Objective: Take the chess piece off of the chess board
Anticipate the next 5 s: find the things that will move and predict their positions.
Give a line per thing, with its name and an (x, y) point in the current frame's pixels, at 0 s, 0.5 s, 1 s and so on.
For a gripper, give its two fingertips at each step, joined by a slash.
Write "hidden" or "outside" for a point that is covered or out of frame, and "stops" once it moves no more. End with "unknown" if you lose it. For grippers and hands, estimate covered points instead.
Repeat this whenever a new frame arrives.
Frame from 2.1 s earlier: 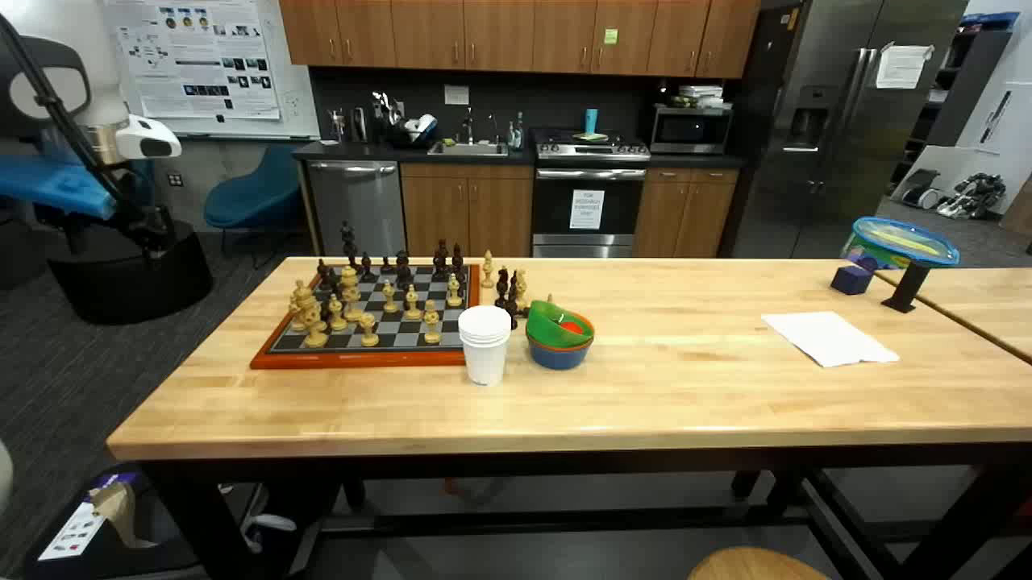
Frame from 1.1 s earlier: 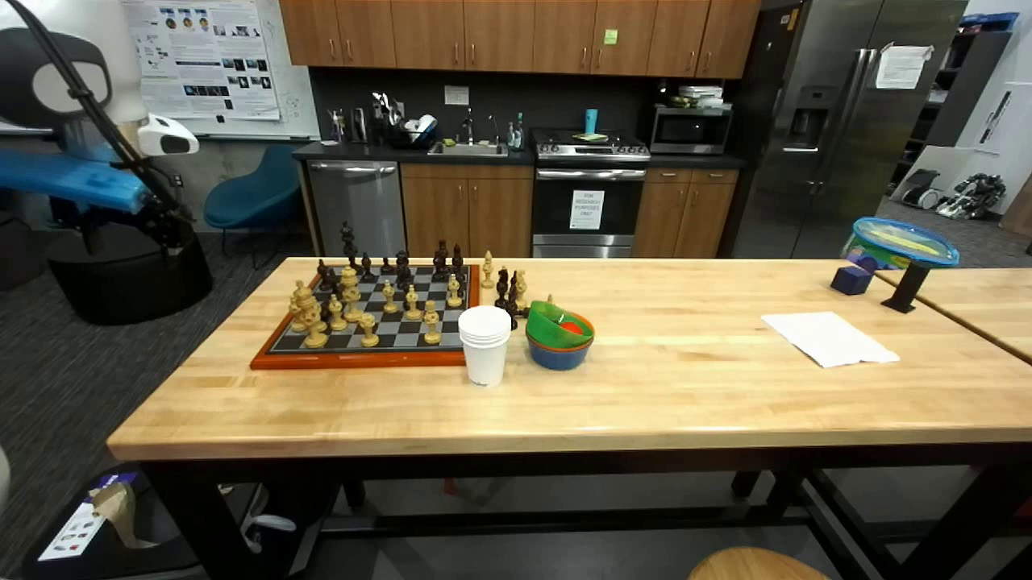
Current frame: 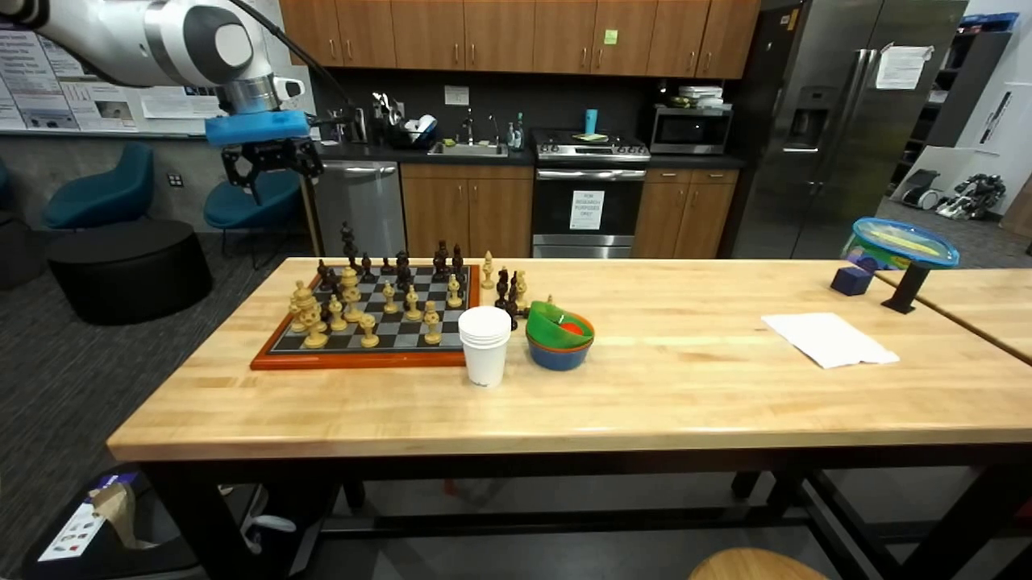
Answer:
gripper: (314, 199)/(265, 206) (323, 198)/(277, 206) (351, 199)/(307, 207) (379, 212)/(338, 219) (389, 222)/(349, 228) (409, 232)/(370, 237) (417, 244)/(379, 248) (407, 244)/(368, 246) (403, 249)/(364, 250) (402, 259)/(365, 260) (391, 267)/(375, 267)

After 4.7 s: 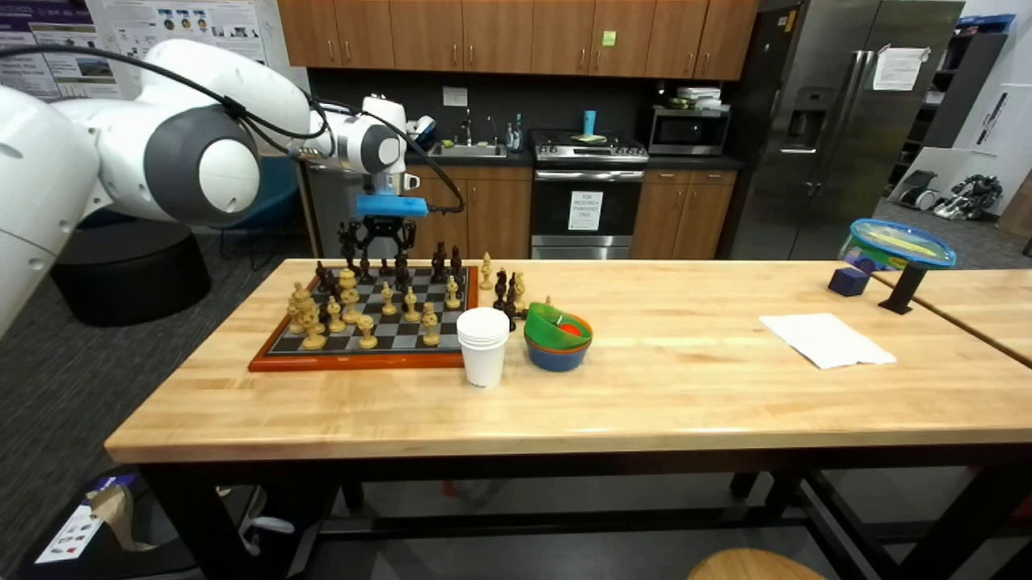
black chess pawn: (384, 264) (392, 246) (399, 229) (405, 213) (417, 211) (459, 223) (495, 235) (495, 242) (498, 256) (501, 262) (501, 267)
gripper: (399, 263)/(368, 263) (389, 263)/(380, 263) (399, 231)/(393, 231) (410, 203)/(404, 204) (412, 208)/(406, 209) (468, 221)/(462, 222) (501, 232)/(494, 233) (500, 238)/(494, 238) (502, 254)/(496, 254) (506, 256)/(500, 256) (508, 262)/(501, 262)

